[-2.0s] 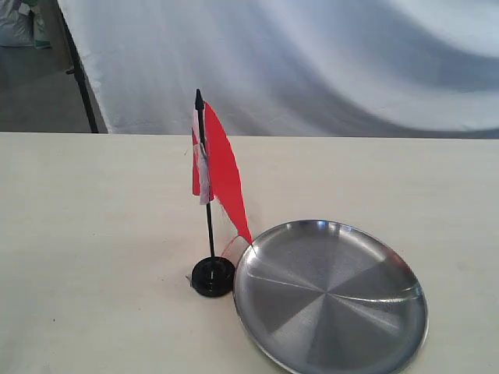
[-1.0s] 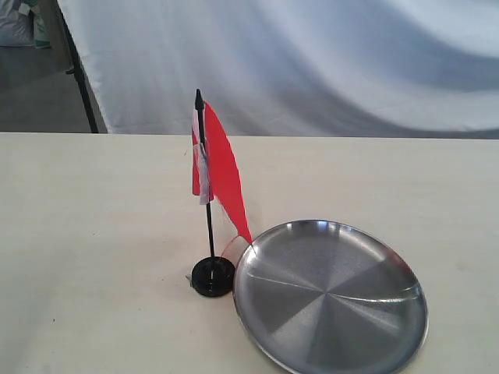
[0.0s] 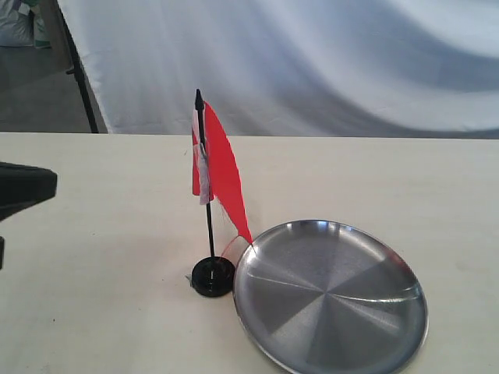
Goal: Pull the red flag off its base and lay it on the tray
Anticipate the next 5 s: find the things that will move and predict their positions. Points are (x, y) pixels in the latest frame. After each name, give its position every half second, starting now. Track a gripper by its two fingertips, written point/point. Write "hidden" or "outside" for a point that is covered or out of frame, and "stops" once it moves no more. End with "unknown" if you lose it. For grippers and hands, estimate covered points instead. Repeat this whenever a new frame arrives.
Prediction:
robot's left gripper: (63, 183)/(63, 183) (103, 218)/(103, 218) (103, 218)/(103, 218) (102, 217)/(102, 217) (102, 217)/(102, 217) (86, 206)/(121, 229) (96, 192)/(134, 215) (150, 189)/(176, 213) (187, 190)/(211, 207) (204, 187)/(227, 203) (211, 187)/(231, 201)

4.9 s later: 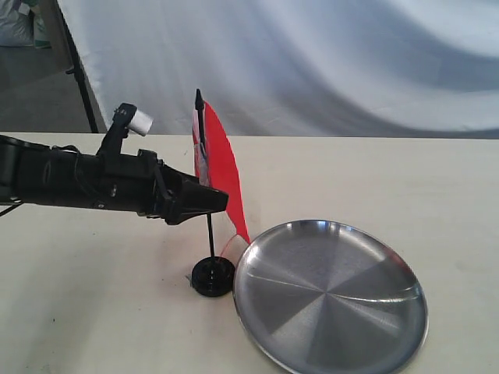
red flag on black pole: (218, 173) (218, 173) (220, 161) (240, 146) (275, 184) (305, 238) (321, 249) (327, 248) (331, 246) (333, 242) (335, 242)
robot's left gripper: (209, 189)/(230, 202) (216, 190)/(227, 198) (219, 192)/(222, 194) (245, 153)/(246, 153) (288, 194)/(290, 194) (312, 250)/(315, 248) (343, 259)/(347, 259) (342, 263)/(345, 262) (327, 263)/(362, 263) (337, 260)/(356, 262) (339, 260)/(367, 261)

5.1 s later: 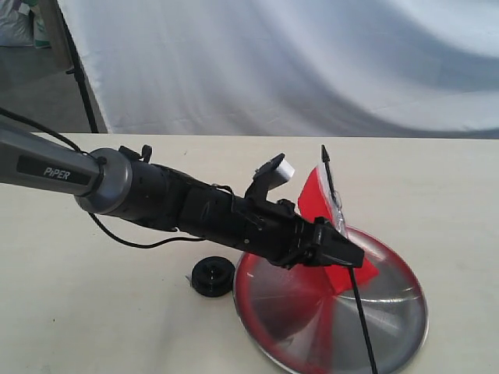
red flag on black pole: (335, 242) (350, 245) (353, 272) (353, 291) stops
robot's left gripper: (338, 261)/(369, 261) (351, 267)/(386, 265) (356, 261)/(390, 256) (342, 258)/(375, 258) (347, 245)/(375, 246) (359, 243)/(359, 243) (289, 126)/(289, 126) (133, 49)/(133, 49) outside outside outside

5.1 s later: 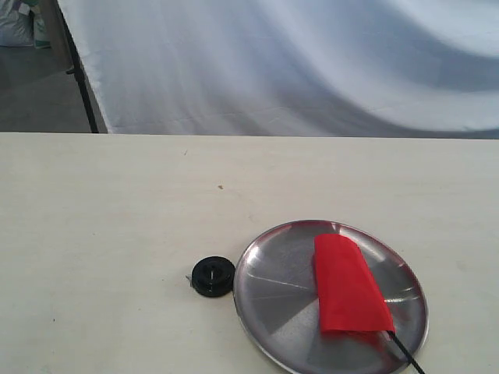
robot's left gripper: outside outside outside outside outside outside (14, 308)/(14, 308) (15, 324)/(15, 324) outside outside outside

